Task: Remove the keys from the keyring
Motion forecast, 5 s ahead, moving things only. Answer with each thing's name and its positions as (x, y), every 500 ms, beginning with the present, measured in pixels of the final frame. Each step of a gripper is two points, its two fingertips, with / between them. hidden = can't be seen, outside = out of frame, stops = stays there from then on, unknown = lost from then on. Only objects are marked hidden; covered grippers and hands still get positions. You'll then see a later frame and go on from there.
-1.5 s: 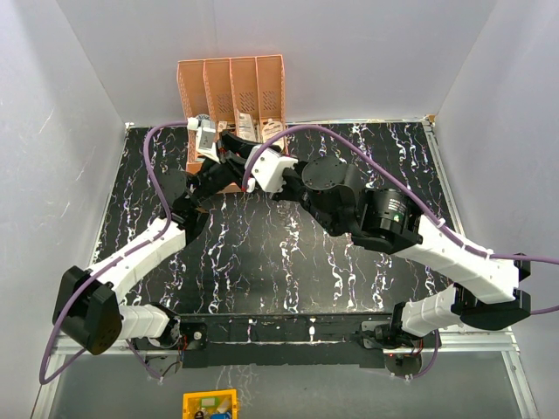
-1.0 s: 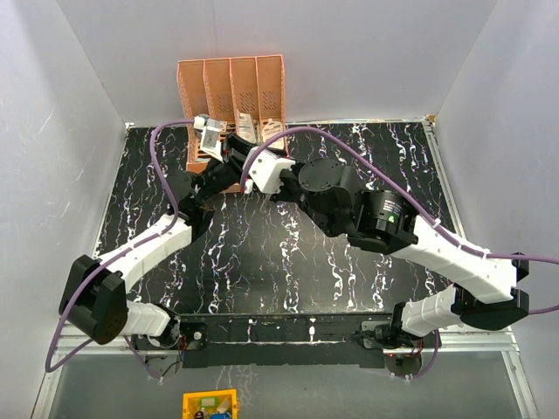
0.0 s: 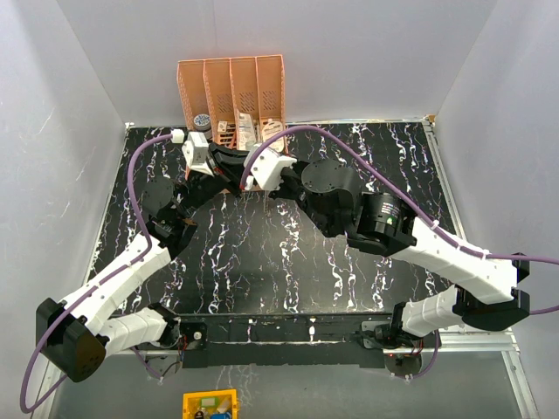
metal keyring holder with red handle: (272, 188) hidden hidden (268, 183) hidden (273, 176) hidden (276, 183) stops
robot's left gripper: (271, 151)/(272, 153) (268, 149)/(270, 151) (268, 148)/(269, 149) (269, 152)/(271, 153) (256, 157)/(257, 159) (250, 148)/(256, 153) (263, 151)/(272, 163) (270, 153)/(277, 164) (269, 145)/(276, 155) (272, 148)/(278, 157) (271, 150)/(277, 160)
robot's right gripper: (287, 155)/(289, 152) (277, 146)/(279, 143) (274, 145)/(275, 142) (270, 150)/(271, 148) (274, 159)/(276, 156) (283, 160)/(285, 157) stops

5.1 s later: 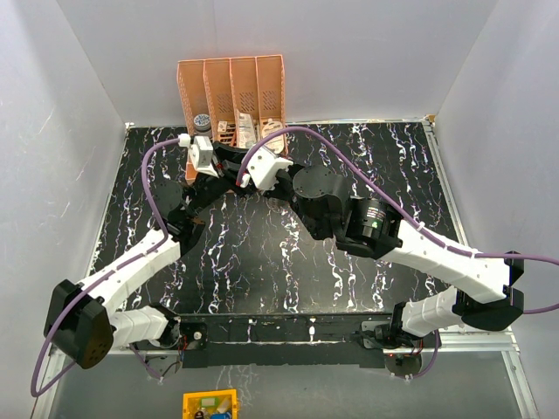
robot's left gripper: (273, 151)/(279, 160) (275, 152)/(281, 161) (277, 152)/(281, 159) (282, 154)/(283, 156) (276, 150)/(277, 151) (274, 148)/(275, 150) (273, 150)/(274, 152) (271, 161)/(272, 163) (267, 163)/(268, 166) (268, 161)/(269, 164) (264, 154)/(265, 156)
robot's right gripper: (284, 158)/(286, 156) (284, 158)/(286, 155) (283, 157)/(285, 155) (283, 157)/(285, 154) (283, 156)/(285, 154) (284, 155)/(286, 152) (277, 152)/(279, 150) (277, 157)/(279, 154) (282, 161)/(284, 158) (284, 164)/(287, 162) (279, 169)/(281, 167)

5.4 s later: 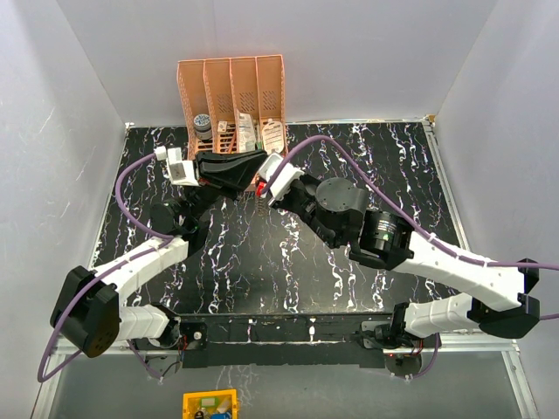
metal keyring holder with red handle: (266, 194) (268, 195) (281, 195) (279, 199) (282, 192) (286, 193) (284, 192) (290, 190) stops
robot's left gripper: (264, 150)/(265, 152) (262, 148)/(263, 150) (256, 146)/(258, 149) (273, 137)/(279, 150) (275, 147)/(281, 158) (278, 151)/(282, 161) (284, 156)/(286, 164) (288, 156)/(290, 164) (288, 158)/(290, 166) (292, 162)/(292, 165) (288, 160)/(289, 163)
robot's right gripper: (275, 169)/(277, 166) (269, 171)/(271, 168) (283, 163)/(285, 160) (287, 162)/(289, 160) (291, 160)/(294, 157) stops

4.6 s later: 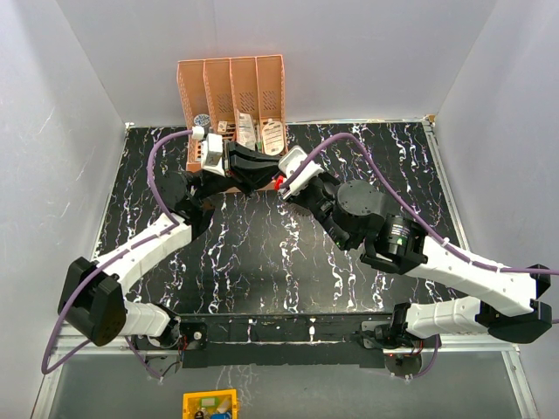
metal keyring holder with red handle: (296, 196) (291, 193) (285, 190) (279, 189) (283, 204) (277, 197) (273, 196) (273, 196) (273, 197) (280, 200) (293, 200)
robot's left gripper: (292, 161)/(292, 164) (286, 159)/(287, 162) (282, 155)/(283, 157) (273, 147)/(274, 149) (271, 144)/(272, 146) (264, 150)/(275, 165) (275, 165)/(280, 178) (280, 168)/(283, 176) (282, 168)/(285, 175) stops
robot's right gripper: (291, 161)/(294, 158) (291, 161)/(293, 158) (290, 161)/(293, 159) (287, 169)/(290, 167) (281, 175)/(283, 173) (288, 171)/(290, 169) stops

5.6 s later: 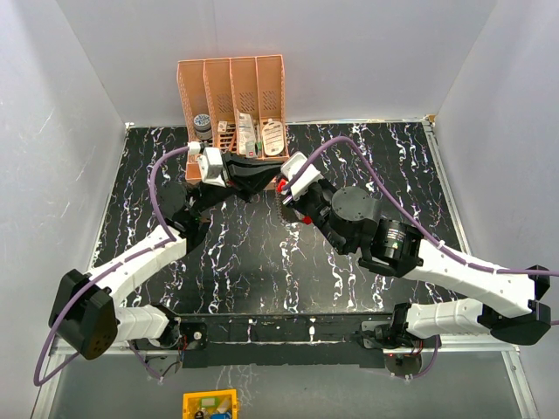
metal keyring holder with red handle: (293, 204) (293, 204) (281, 201) (290, 205) (294, 207) (290, 206) (283, 206) (284, 203) (287, 205) (292, 210) (287, 206)
robot's left gripper: (284, 161)/(285, 164) (288, 153)/(288, 155) (281, 149)/(285, 153) (271, 151)/(280, 163) (276, 163)/(284, 178) (273, 161)/(281, 177) (280, 166)/(285, 179) (286, 170)/(289, 181) (291, 174)/(293, 182) (288, 171)/(289, 173) (285, 167)/(286, 170)

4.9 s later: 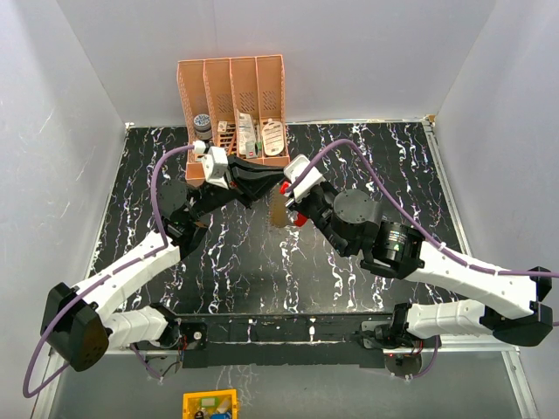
metal keyring holder with red handle: (286, 209) (288, 202) (293, 208) (290, 206) (286, 207) (281, 207) (293, 208) (301, 213) (279, 204) hidden hidden
robot's left gripper: (286, 168)/(286, 170) (283, 164)/(284, 166) (285, 153)/(285, 154) (271, 151)/(282, 163) (277, 166)/(283, 176) (279, 168)/(285, 181) (285, 172)/(288, 181) (291, 178)/(291, 180) (288, 175)/(289, 177) (284, 167)/(285, 169) (284, 162)/(285, 164)

